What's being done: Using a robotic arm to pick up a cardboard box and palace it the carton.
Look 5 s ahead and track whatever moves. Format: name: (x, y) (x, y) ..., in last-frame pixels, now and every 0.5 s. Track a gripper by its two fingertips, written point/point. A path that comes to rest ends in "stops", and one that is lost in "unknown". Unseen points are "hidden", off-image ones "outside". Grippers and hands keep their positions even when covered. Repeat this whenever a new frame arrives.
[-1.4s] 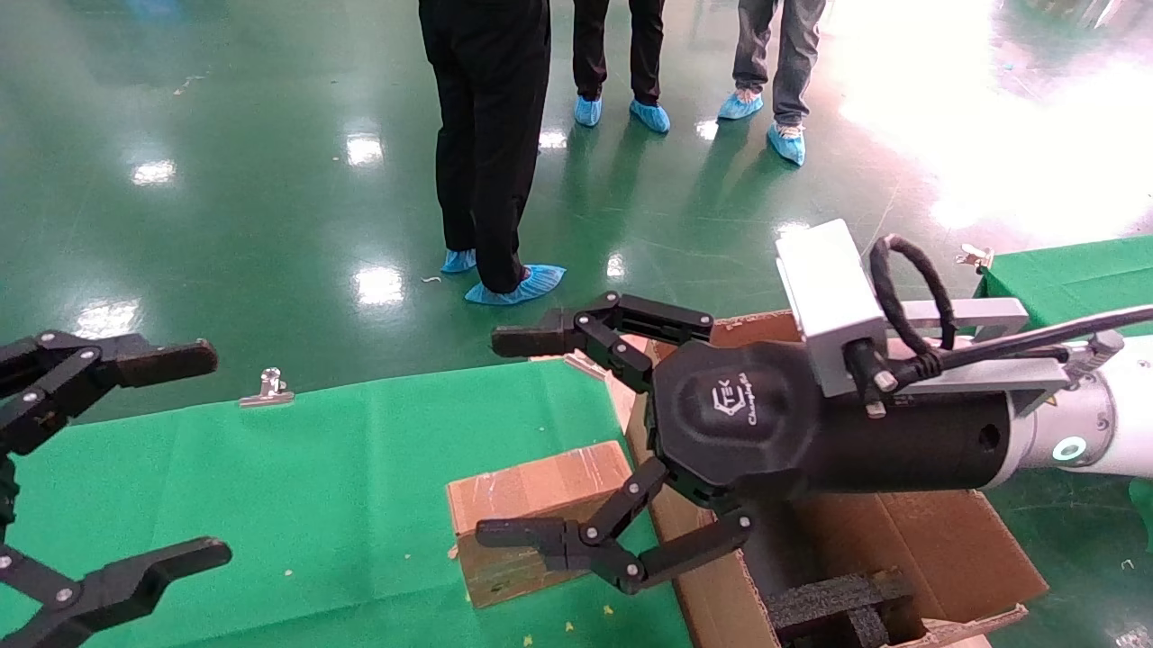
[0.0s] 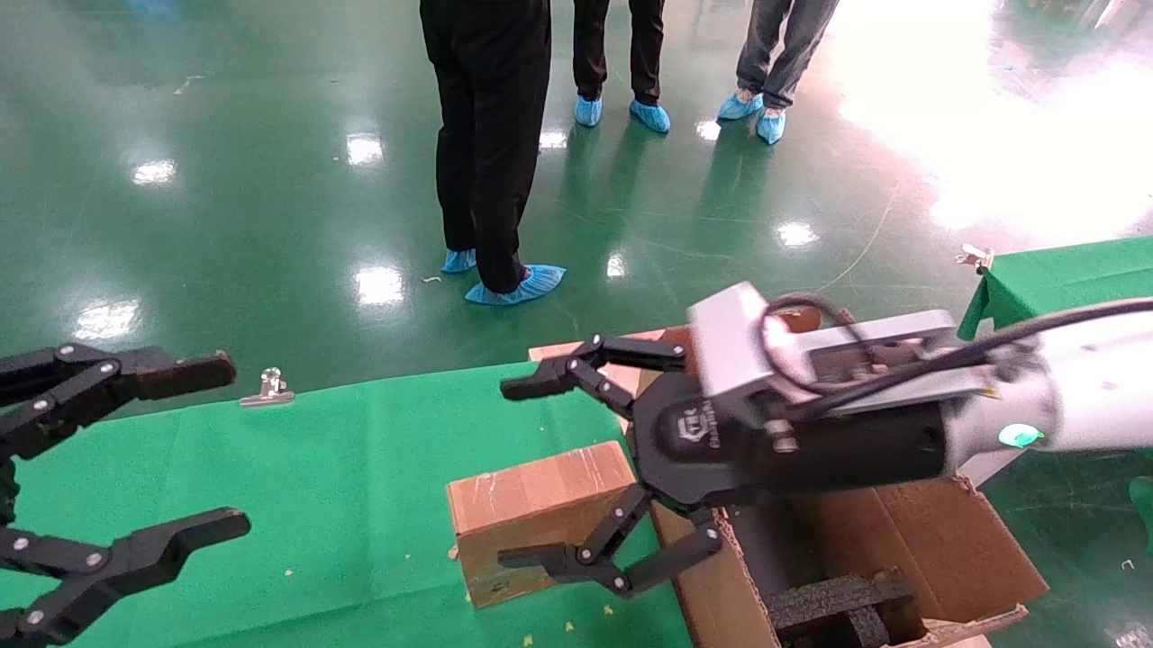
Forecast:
small brown cardboard box: (542, 522) (542, 522) (542, 522) (542, 522) (541, 520) (541, 519) (543, 508) (564, 369) (659, 295) (813, 347) (886, 406)
robot's left gripper: (82, 566)/(77, 409) (108, 519)/(103, 437) (115, 485)/(114, 464) (115, 479)/(114, 469) (114, 493)/(111, 456) (100, 535)/(95, 426) (71, 579)/(67, 403) (63, 590)/(59, 398) stops
robot's right gripper: (507, 545)/(506, 416) (531, 541)/(519, 447) (549, 529)/(528, 449) (564, 521)/(536, 447) (562, 521)/(536, 448) (557, 517)/(535, 459) (545, 495)/(536, 468) (571, 365)/(566, 346) (675, 283)/(672, 264) (831, 330)/(831, 312) (906, 385)/(911, 373)

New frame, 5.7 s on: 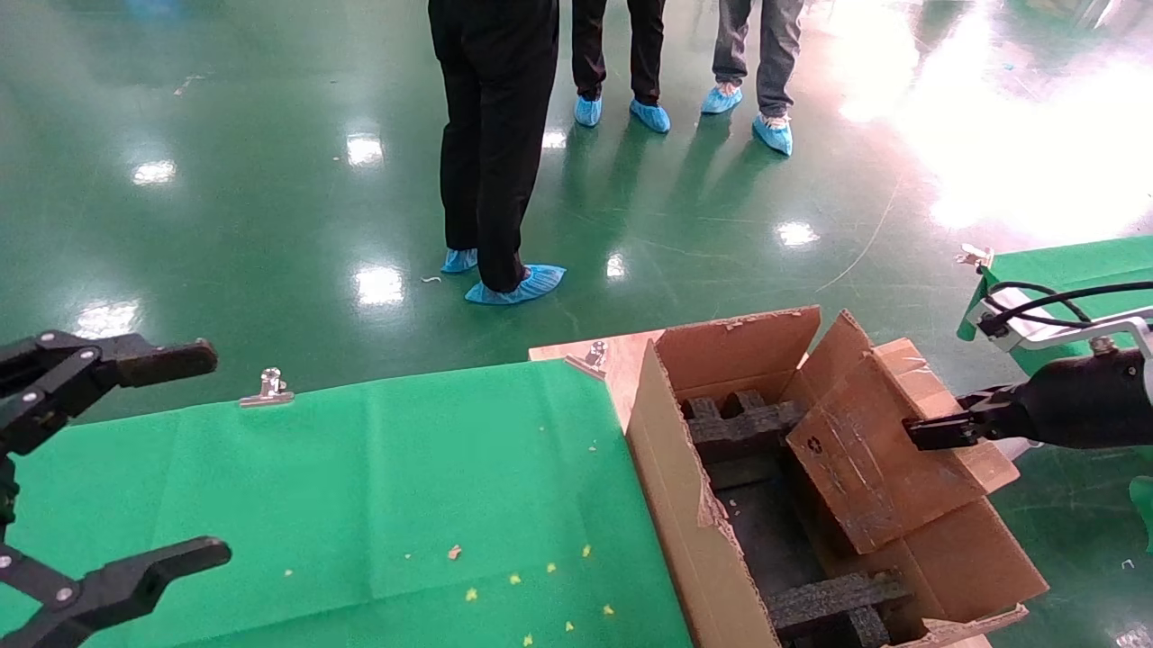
small brown cardboard box: (899, 445) (892, 450) (889, 463) (876, 475) (859, 485) (851, 498) (848, 508) (847, 510) (845, 511) (820, 524) (820, 524)
robot's right gripper: (909, 419)/(919, 414) (904, 425)/(914, 421) (897, 433)/(908, 431) (878, 448)/(889, 445) (854, 463)/(864, 460) (845, 487)/(855, 484) (844, 502)/(854, 499) (842, 505)/(854, 501) (838, 503)/(861, 495) (816, 450)/(859, 436) (710, 335)/(753, 308)

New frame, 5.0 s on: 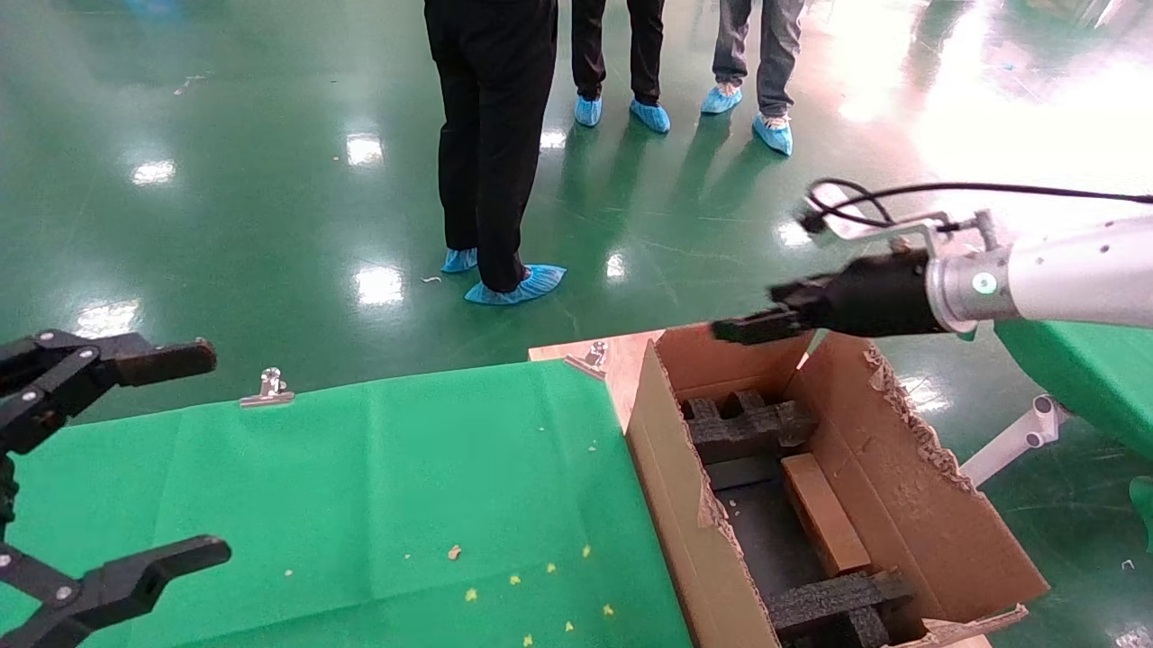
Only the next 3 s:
robot's right gripper: (710, 335)/(753, 308) (599, 362)/(638, 315) (570, 375)/(607, 323) (518, 403)/(550, 334) (484, 436)/(510, 342) (479, 477)/(495, 350) (498, 515)/(506, 359)

